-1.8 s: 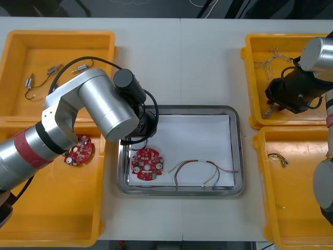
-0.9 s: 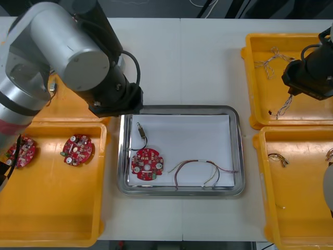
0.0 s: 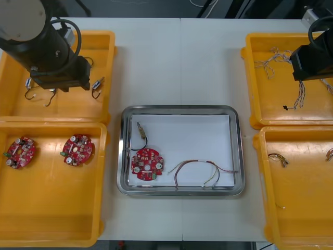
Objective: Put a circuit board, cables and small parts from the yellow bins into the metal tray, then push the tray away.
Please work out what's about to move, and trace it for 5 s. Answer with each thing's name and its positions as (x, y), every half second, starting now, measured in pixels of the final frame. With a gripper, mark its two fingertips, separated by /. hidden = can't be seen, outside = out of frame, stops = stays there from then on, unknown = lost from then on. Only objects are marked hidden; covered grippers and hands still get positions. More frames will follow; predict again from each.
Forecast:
small silver solenoid with black lead: (53, 91) (53, 91) (53, 91) (53, 91) (53, 91) (53, 91) (53, 91) (51, 89) (49, 87) (62, 93) (85, 105)
black and white twisted cable: (297, 81) (260, 106) (217, 124) (201, 128) (196, 137) (199, 140) stops
left gripper: (63, 87)/(82, 86) (50, 81)/(68, 81) (43, 78)/(60, 79) (40, 76)/(56, 78) (43, 80)/(58, 81) (46, 85)/(59, 86) (49, 87)/(57, 88) (48, 85)/(55, 86) (46, 82)/(53, 83) (60, 88)/(67, 89) (84, 99)/(91, 101)
right gripper: (299, 78)/(303, 79) (269, 111)/(273, 113) (224, 129)/(227, 132) (206, 131)/(208, 133) (200, 136)/(201, 139) (200, 137)/(202, 139) (200, 134)/(203, 141) (205, 122)/(209, 131) (211, 109)/(217, 118) (241, 103)/(249, 112) (286, 102)/(295, 110)

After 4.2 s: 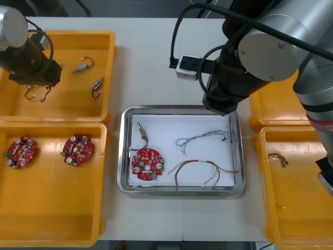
small silver solenoid with black lead: (48, 86) (71, 98) (95, 110) (114, 118) (129, 125) (145, 131) (151, 134) stops
left gripper: (46, 81)/(53, 82) (70, 93)/(77, 94) (93, 104)/(101, 105) (112, 113)/(119, 114) (127, 121)/(134, 122) (142, 129)/(149, 129) (148, 133)/(155, 133) (146, 133)/(158, 133) (138, 120)/(152, 120) (108, 107)/(124, 106) (77, 115)/(95, 114)
right gripper: (213, 103)/(221, 113) (259, 102)/(267, 111) (304, 102)/(314, 110) outside outside outside outside outside outside outside outside

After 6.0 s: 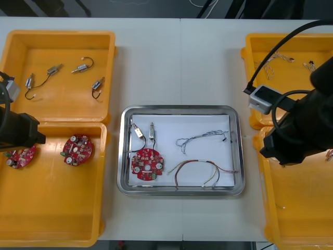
left gripper: (20, 141)/(38, 140) (15, 143)/(34, 143) (11, 145)/(30, 145) (7, 148)/(26, 147) (6, 147)/(25, 147) (6, 143)/(25, 143) (5, 141)/(24, 141) stops
right gripper: (266, 149)/(274, 160) (239, 160)/(245, 172) (212, 171)/(215, 184) (189, 180)/(191, 194) (184, 184)/(185, 198) (185, 186)/(185, 199) (185, 187)/(185, 200) (184, 189)/(184, 199) (184, 191)/(184, 196) (185, 191)/(185, 196) (184, 185)/(184, 191)

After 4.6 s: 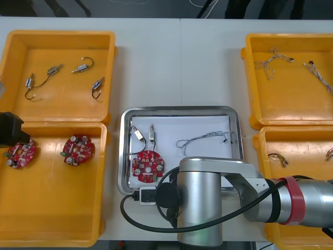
small silver solenoid with black lead: (139, 137) (139, 132) (139, 127) (138, 121) (143, 105) (146, 91) (140, 79) (138, 73) (142, 65) (142, 57) (140, 52)
small silver solenoid with black lead: (152, 137) (152, 131) (152, 126) (151, 120) (156, 105) (158, 91) (153, 80) (150, 74) (154, 65) (154, 58) (152, 53)
black and white twisted cable: (201, 141) (201, 135) (200, 128) (200, 121) hidden hidden hidden (195, 80) (197, 71) (197, 64) (195, 58)
metal tray with white liner: (181, 151) (181, 145) (180, 138) (180, 132) (182, 118) (184, 103) (178, 90) (175, 84) (178, 75) (178, 68) (176, 63)
round red circuit board: (148, 167) (148, 160) (148, 154) (148, 148) (150, 131) (152, 115) (148, 103) (145, 97) (148, 88) (148, 80) (147, 75)
multicoloured wire harness: hidden hidden hidden (200, 152) (202, 137) (202, 123) (197, 109) (194, 104) (196, 95) (196, 88) (195, 82)
right gripper: (185, 191)/(185, 196) (184, 184)/(184, 189) (183, 177)/(183, 182) (182, 170)/(182, 175) (182, 154)/(182, 159) (182, 138)/(182, 143) (177, 123)/(177, 129) (174, 117)/(174, 122) (177, 107)/(177, 112) (178, 100)/(177, 105) (176, 93)/(176, 98)

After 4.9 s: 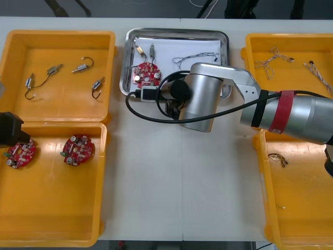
small silver solenoid with black lead: (152, 54) (153, 52) (152, 49) stops
black and white twisted cable: (195, 59) (195, 56) (194, 51) (194, 49) stops
metal tray with white liner: (176, 63) (177, 61) (177, 57) stops
round red circuit board: (147, 76) (148, 74) (148, 70) stops
multicoloured wire harness: (195, 82) hidden hidden hidden hidden (195, 72) stops
right gripper: (176, 94)/(175, 99) (178, 91)/(177, 96) (178, 86)/(178, 91) (179, 84)/(179, 89) (179, 80)/(178, 92) (179, 83)/(178, 97) (189, 96)/(189, 111) (208, 103)/(211, 118) (257, 103)/(266, 117) (314, 116)/(322, 126) outside

